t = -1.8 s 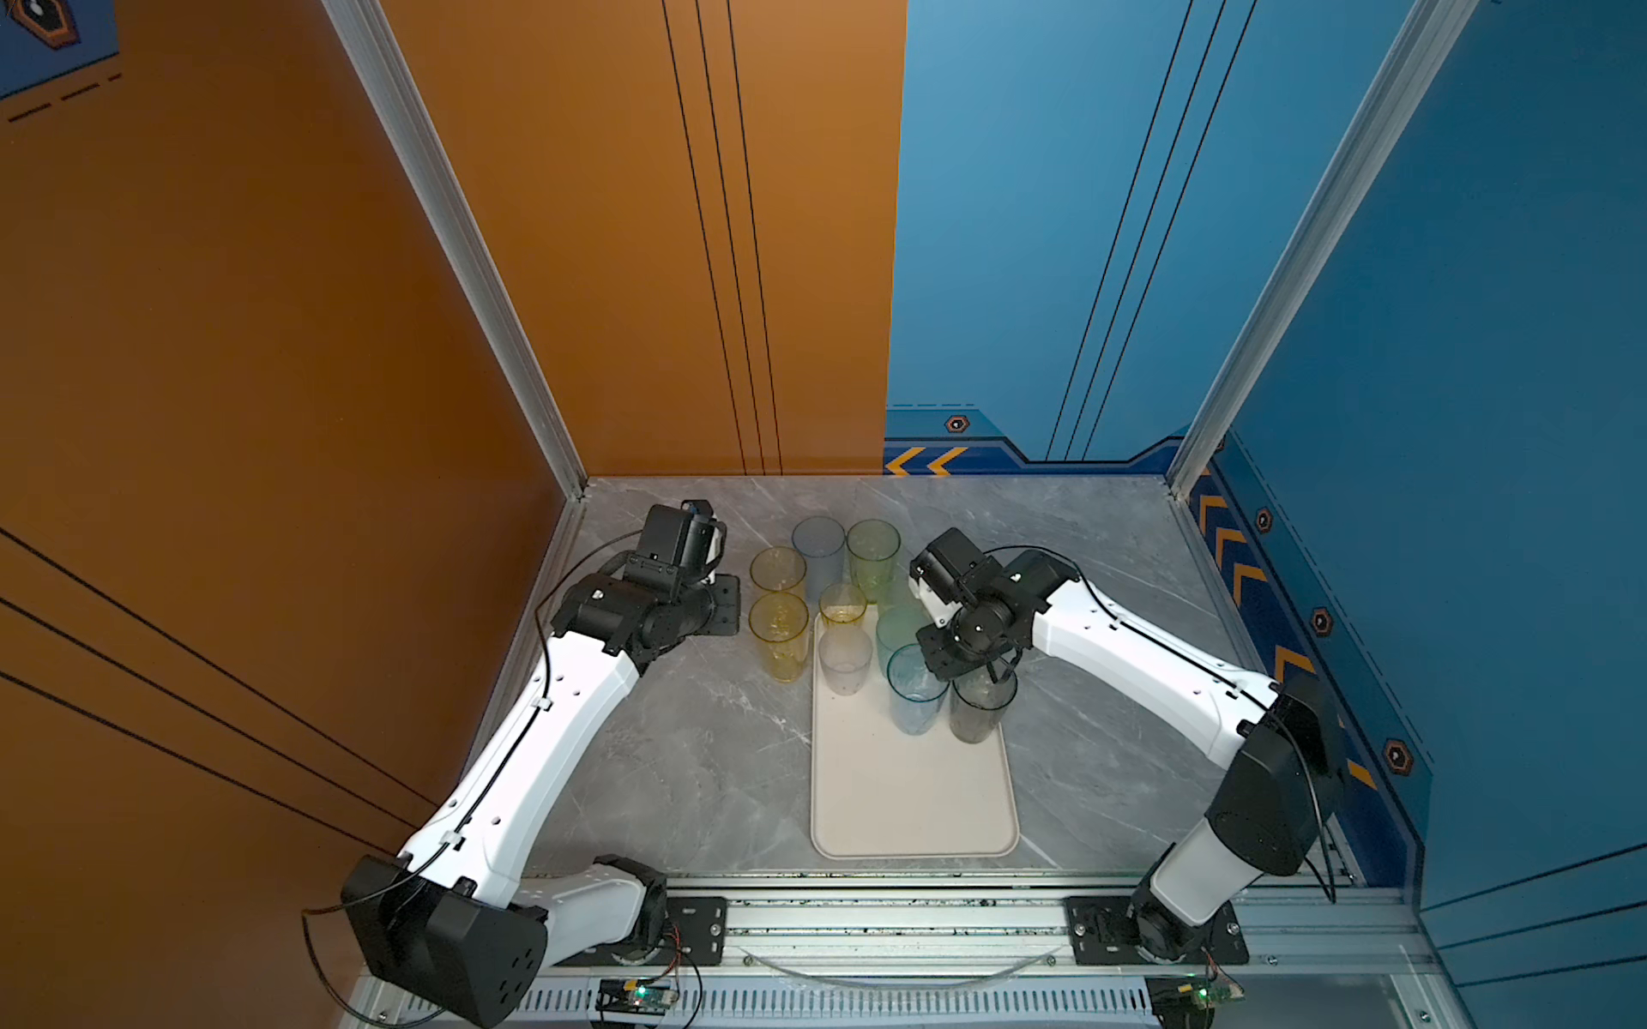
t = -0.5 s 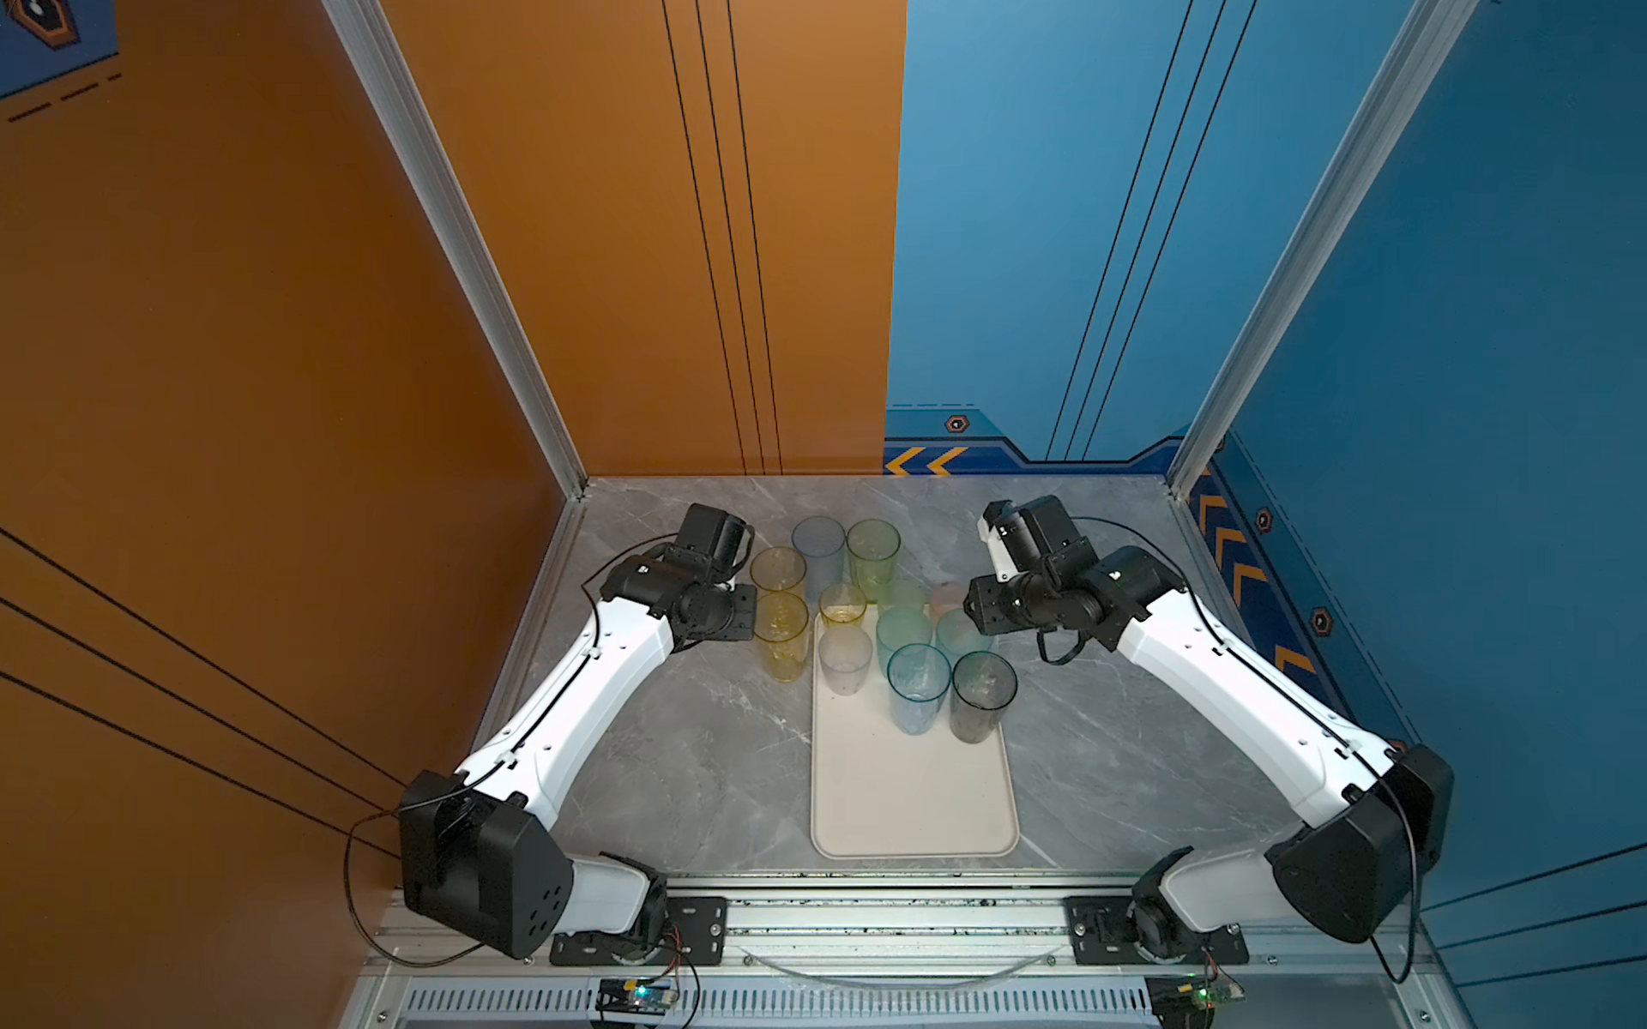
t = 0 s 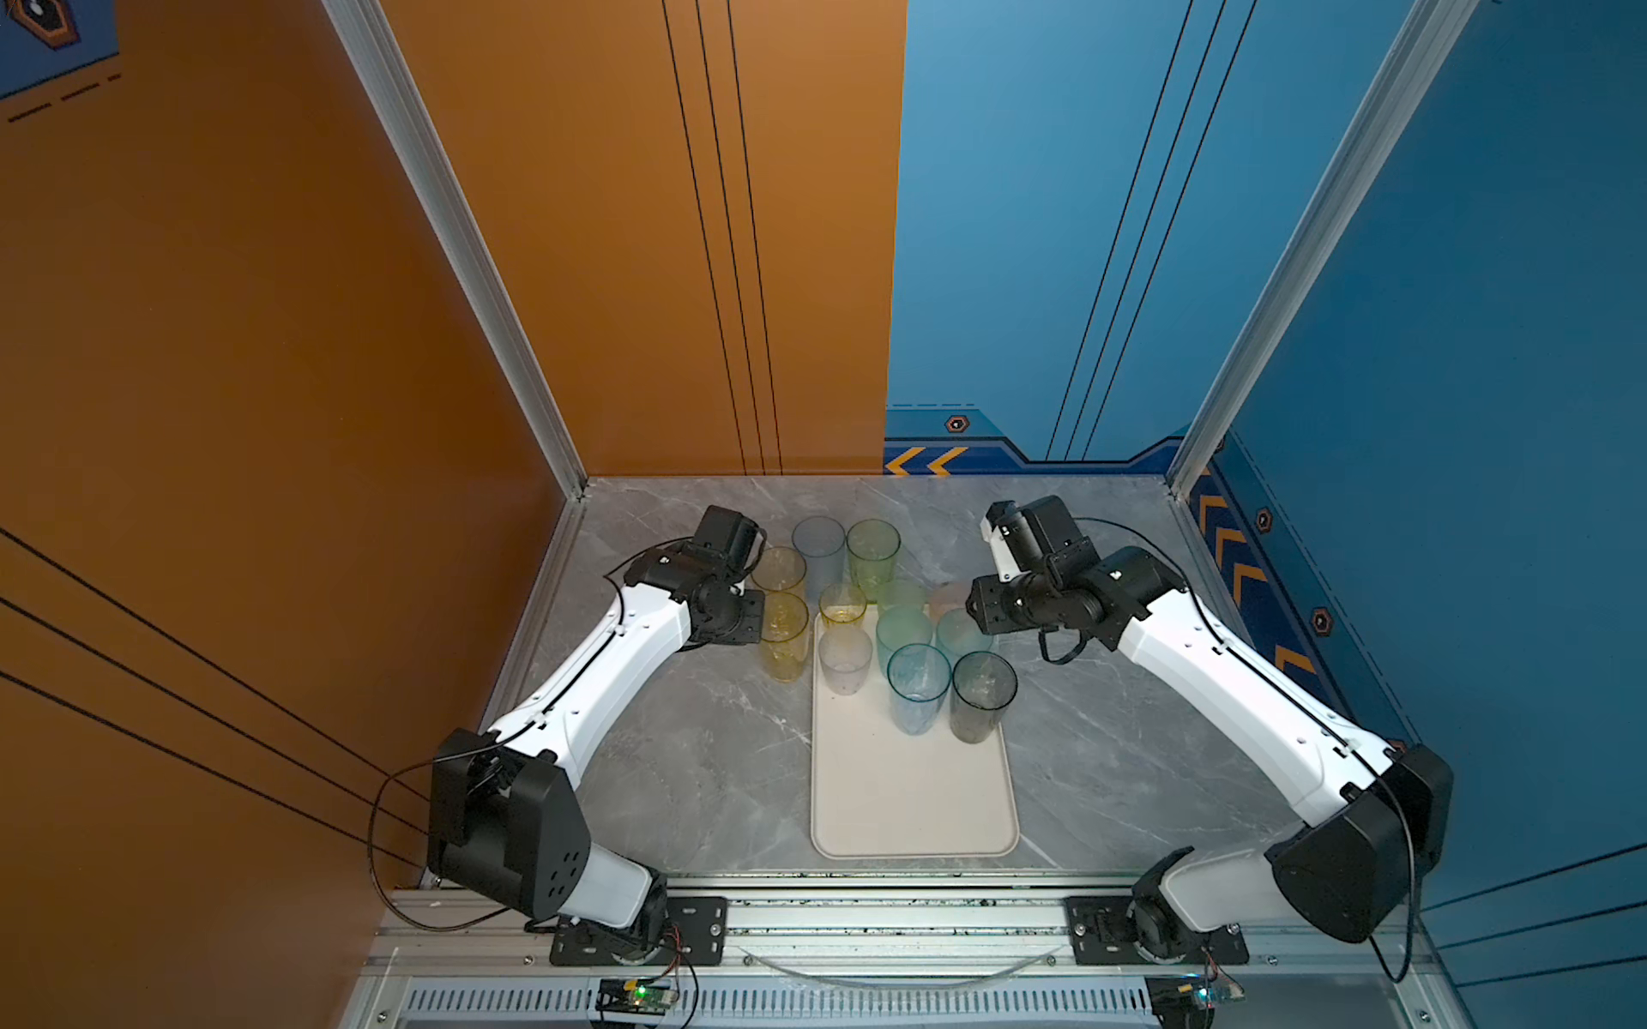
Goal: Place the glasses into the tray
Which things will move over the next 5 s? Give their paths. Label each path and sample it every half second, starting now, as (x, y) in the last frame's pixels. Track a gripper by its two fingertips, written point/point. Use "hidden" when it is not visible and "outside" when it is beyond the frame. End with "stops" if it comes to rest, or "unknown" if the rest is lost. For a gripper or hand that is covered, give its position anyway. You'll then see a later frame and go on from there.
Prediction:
tall yellow glass: (782, 635) (782, 635) (782, 635) (782, 635) (785, 635) (783, 638) (775, 638) (803, 667) (828, 687) (841, 689) (844, 692)
robot's left gripper: (731, 627)/(743, 628) (738, 621)/(752, 622) (743, 617)/(757, 618) (751, 620)/(761, 620) (756, 619)/(760, 619) (754, 621)/(757, 622) (743, 623)/(746, 624) (772, 647)/(775, 648) (799, 664)/(801, 665) (815, 667)/(818, 668) (820, 669)/(823, 671)

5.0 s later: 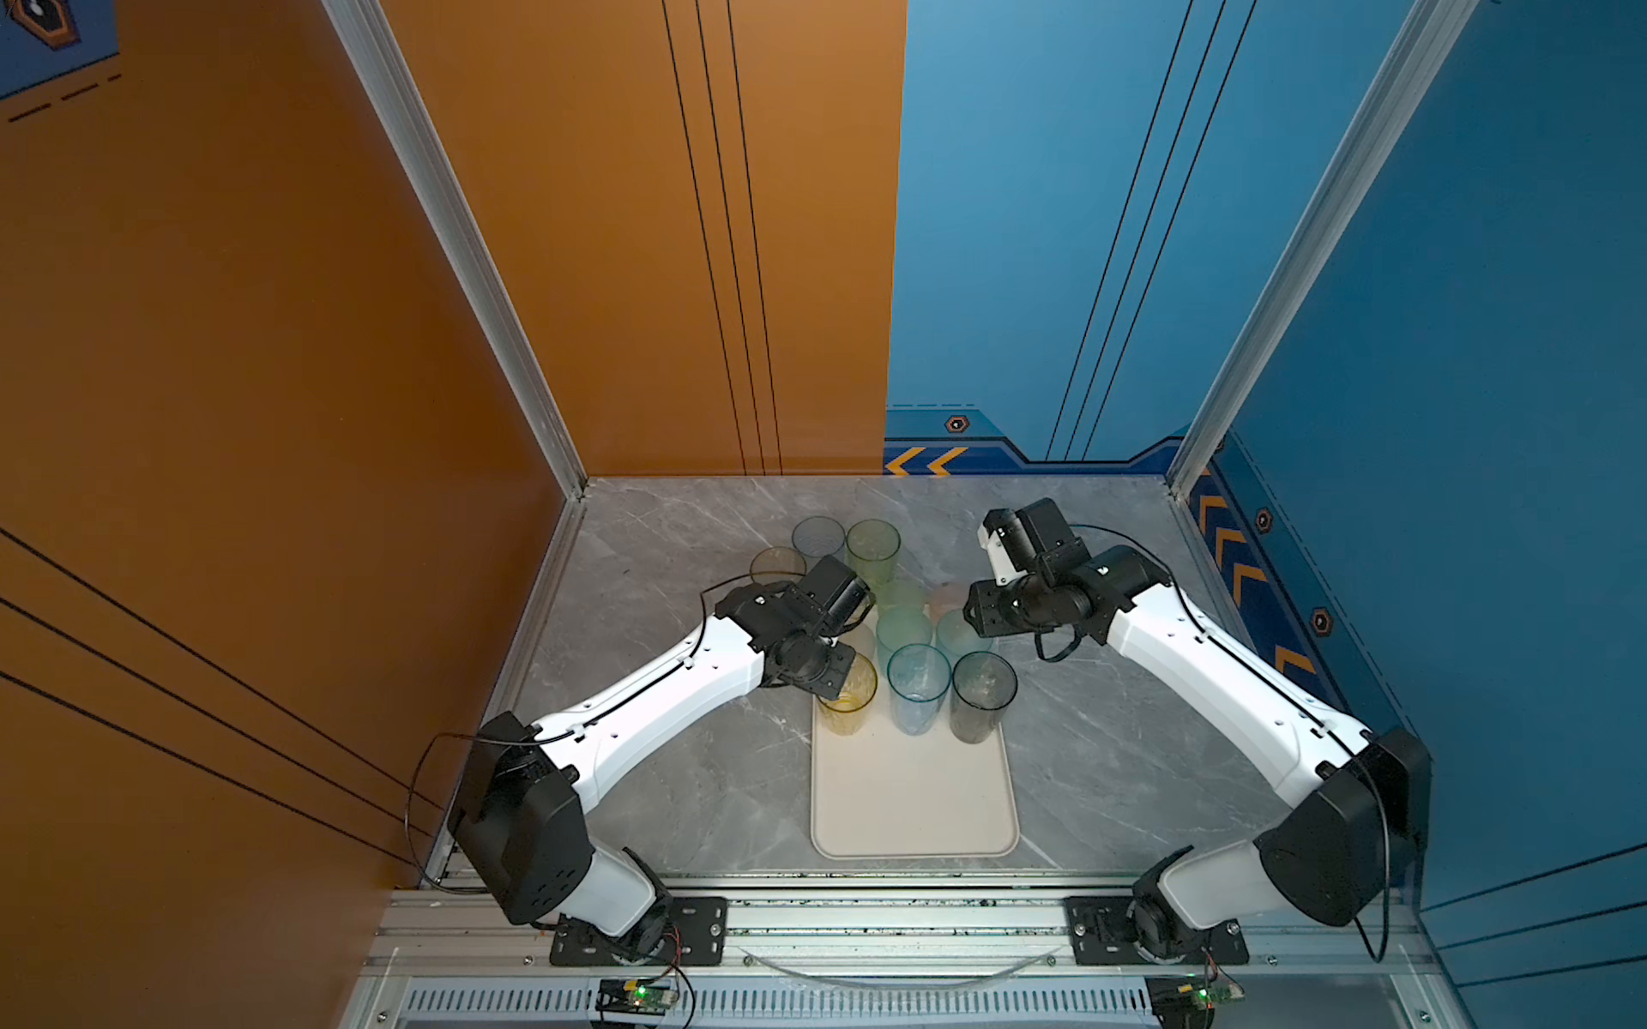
robot's left gripper: (820, 670)/(822, 671) (822, 667)/(825, 668) (821, 665)/(827, 668) (819, 664)/(830, 669) (818, 660)/(829, 665) (800, 637)/(811, 641) (775, 594)/(786, 595) (764, 573)/(776, 573) (740, 568)/(752, 568) stops
robot's right gripper: (968, 614)/(997, 610) (966, 617)/(995, 613) (964, 616)/(993, 612) (963, 614)/(992, 610) (963, 614)/(992, 610) (961, 615)/(990, 611) (946, 597)/(974, 593) (935, 556)/(961, 553) (913, 529)/(933, 527) (901, 532)/(919, 530) (897, 535)/(913, 533)

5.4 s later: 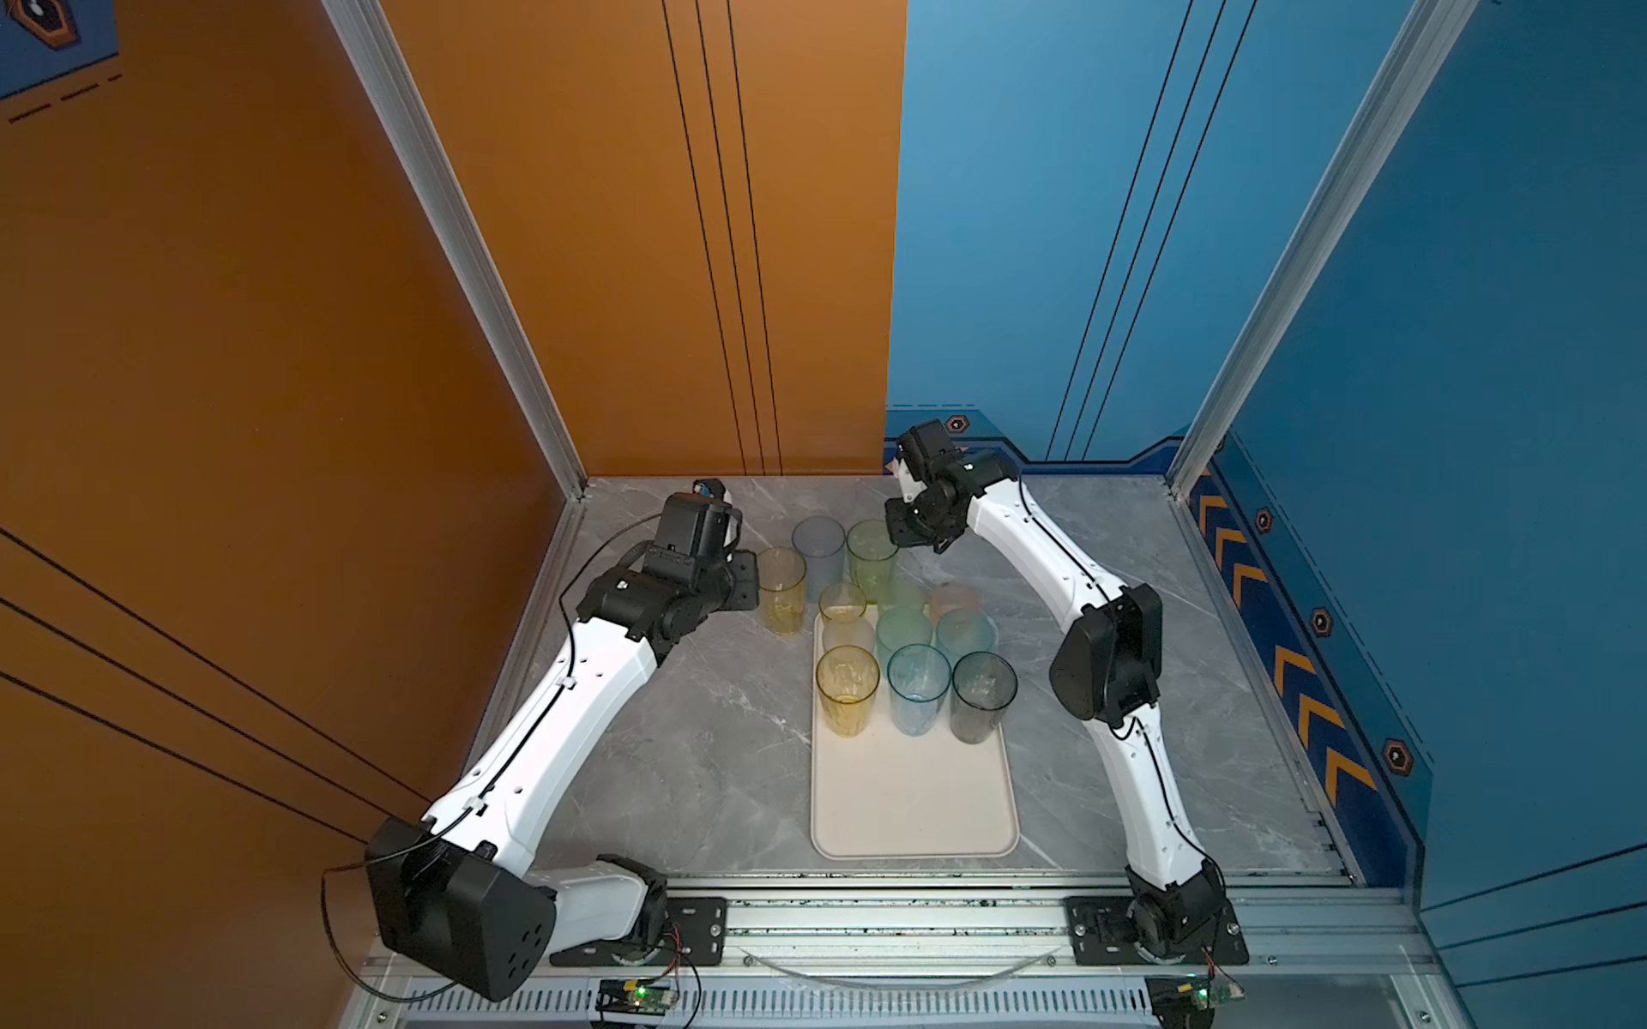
tall green glass: (872, 558) (872, 558) (870, 558) (871, 555) (888, 549) (956, 526) (998, 551) (978, 725) (983, 764) stops
robot's left gripper: (731, 571)/(744, 571) (729, 574)/(741, 574) (730, 576)/(742, 575) (732, 577)/(744, 576) (747, 584)/(758, 584) (762, 588)/(773, 589) (761, 586)/(772, 586) (765, 564)/(777, 565) stops
robot's right gripper: (894, 536)/(908, 535) (890, 539)/(901, 538) (889, 537)/(896, 537) (897, 537)/(898, 537) (909, 536)/(911, 535) (983, 504)/(985, 504) (1046, 537)/(1049, 537) (1013, 693)/(1015, 691) (1013, 736)/(1015, 734) stops

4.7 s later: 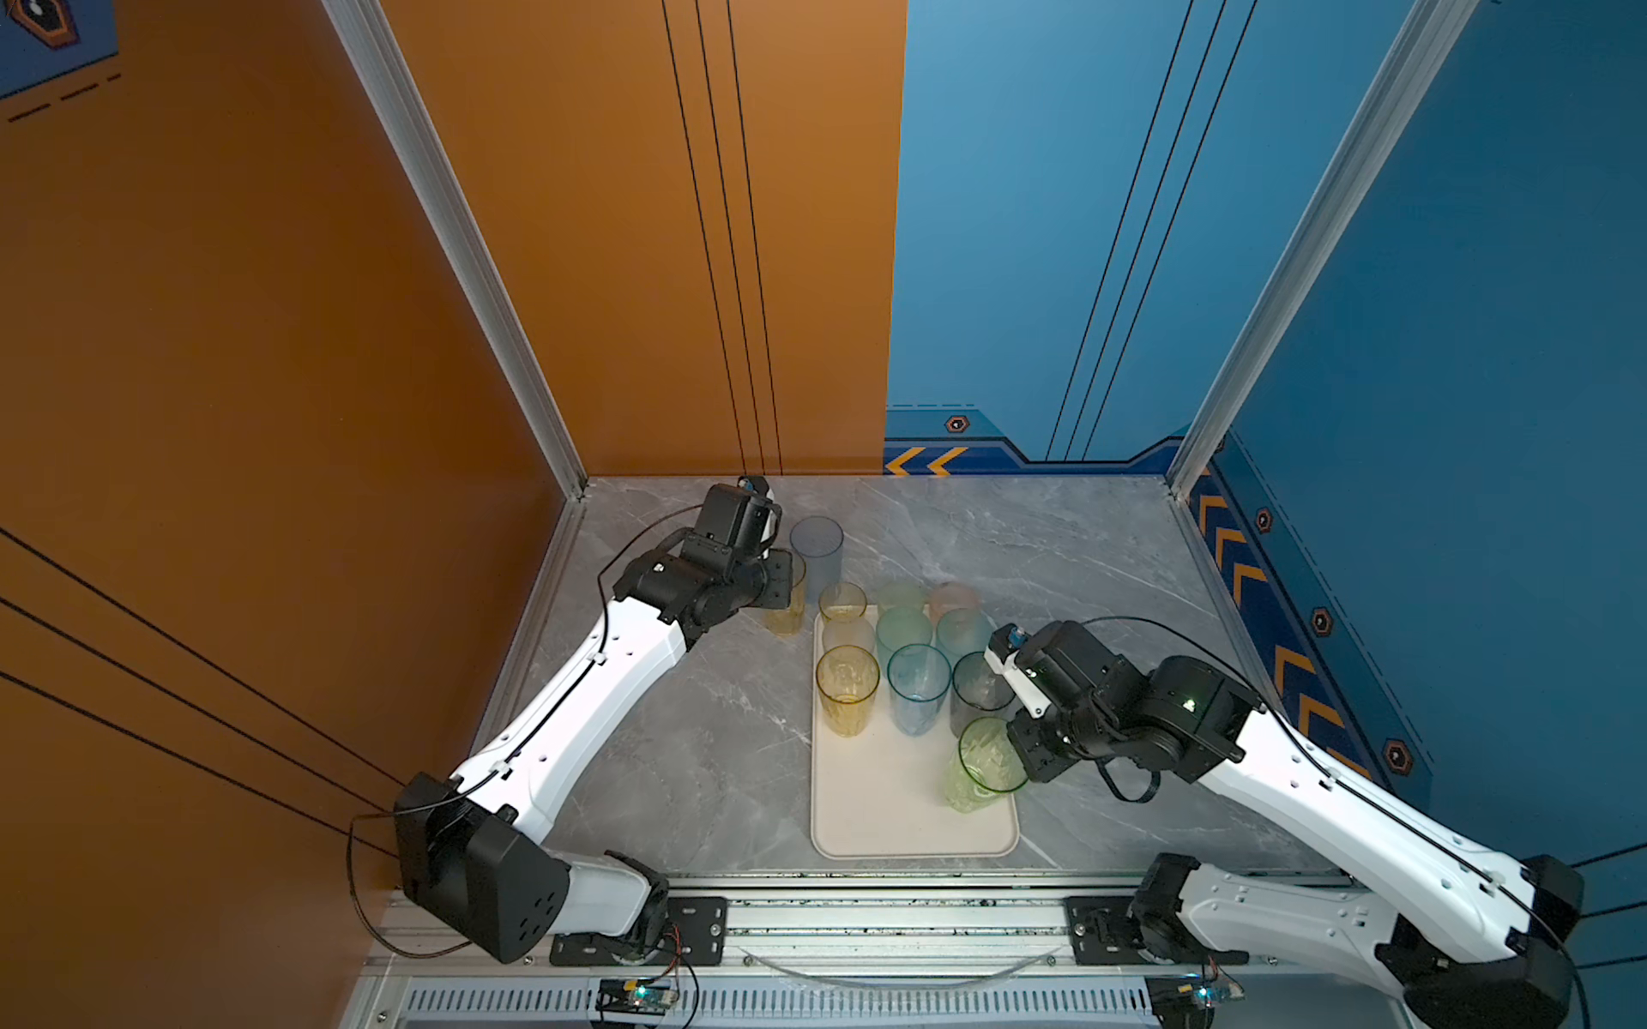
robot's left gripper: (767, 571)/(779, 572) (766, 570)/(778, 571) (766, 570)/(777, 571) (766, 570)/(777, 571) (765, 571)/(776, 572) (765, 571)/(777, 572) (764, 572)/(776, 573) (758, 582)/(769, 583) (739, 594)/(751, 594) (727, 593)/(737, 593) (738, 578)/(750, 578)
robot's right gripper: (1015, 736)/(1017, 735) (1020, 731)/(1023, 729) (1029, 737)/(1031, 736) (1031, 743)/(1033, 742) (1025, 743)/(1027, 742) (1024, 741)/(1031, 739) (1019, 742)/(1037, 736) (1017, 742)/(1040, 734) (1031, 708)/(1059, 703) (1051, 652)/(1080, 653) (1032, 628)/(1061, 627)

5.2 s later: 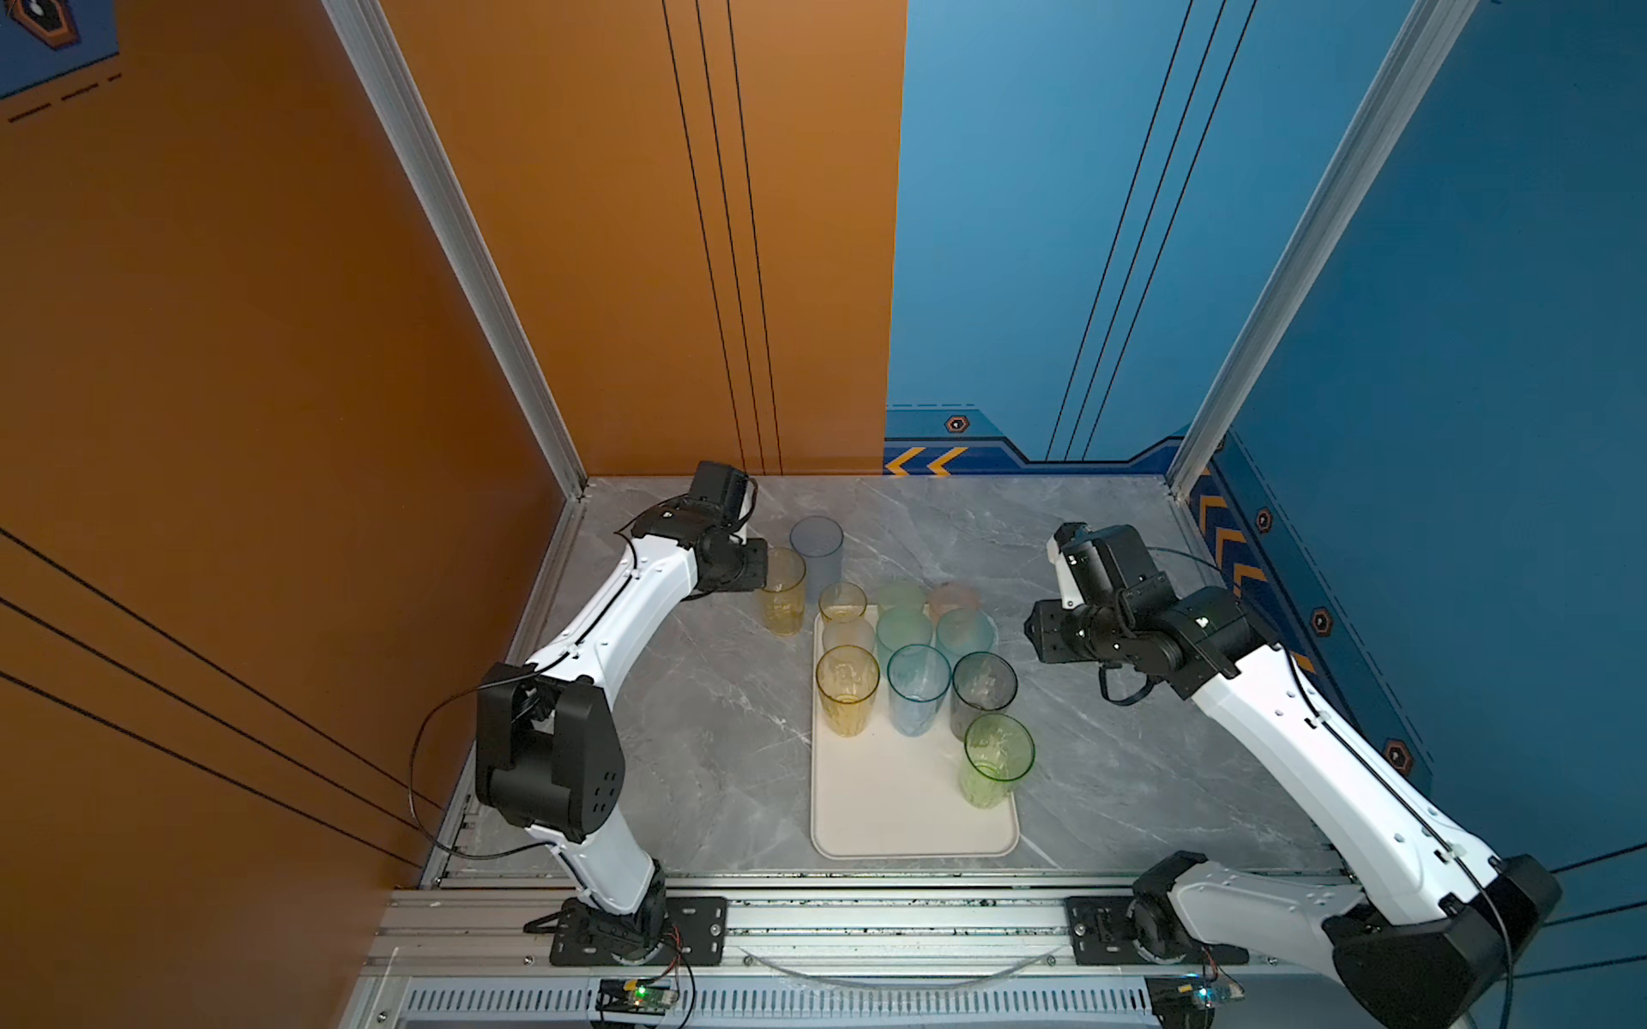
tall yellow glass: (780, 589) (780, 589) (780, 589) (779, 588) (771, 582) (757, 573) (793, 618) (838, 672) (882, 720) (914, 747) (922, 752)
robot's left gripper: (741, 575)/(752, 575) (747, 567)/(758, 566) (750, 569)/(758, 570) (753, 573)/(759, 573) (747, 575)/(751, 575) (728, 562)/(731, 563) (711, 570)/(715, 571) (759, 624)/(763, 626) (874, 697)/(877, 700) (898, 711)/(901, 715) (908, 715)/(911, 718)
robot's right gripper: (1029, 628)/(1058, 627) (1030, 621)/(1058, 620) (1029, 621)/(1057, 620) (1026, 621)/(1054, 620) (1023, 619)/(1051, 618) (1022, 621)/(1050, 620) (1012, 618)/(1038, 617) (1019, 601)/(1045, 603) stops

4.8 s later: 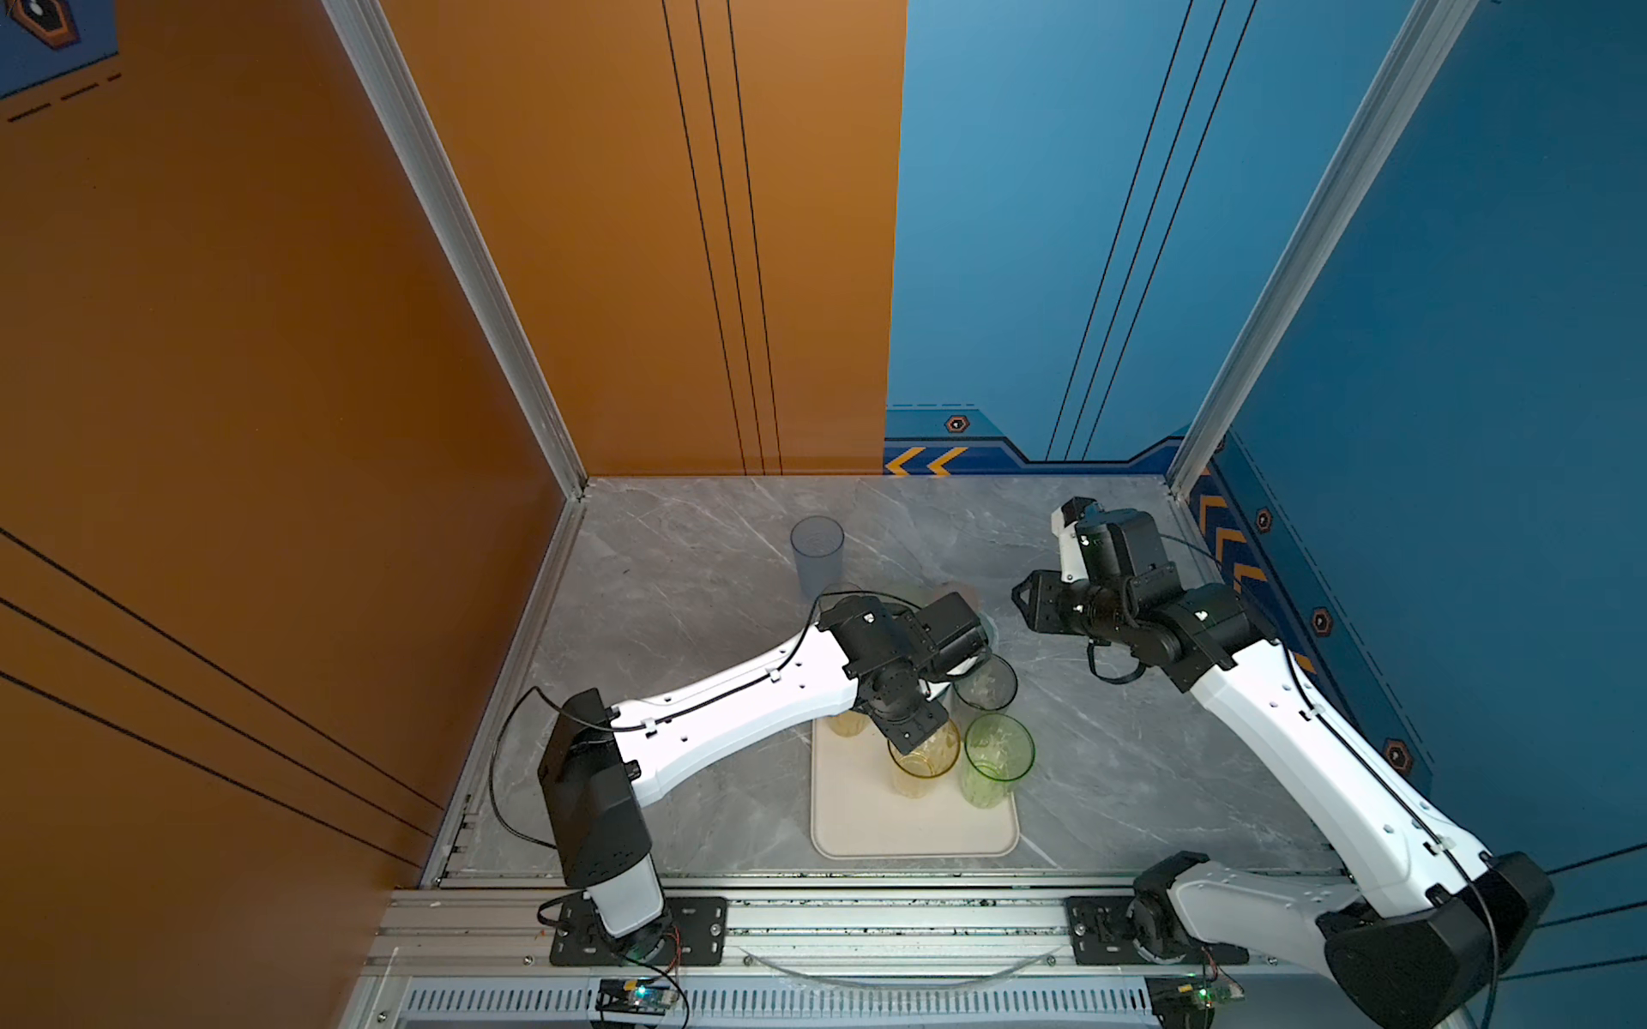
robot's left gripper: (905, 718)/(907, 721) (909, 722)/(911, 725) (907, 723)/(910, 726) (908, 724)/(910, 726) (907, 723)/(910, 726) (907, 723)/(911, 727) (905, 723)/(910, 729) (905, 720)/(911, 726) (905, 715)/(912, 721) (889, 684)/(896, 690) (835, 629)/(842, 633)

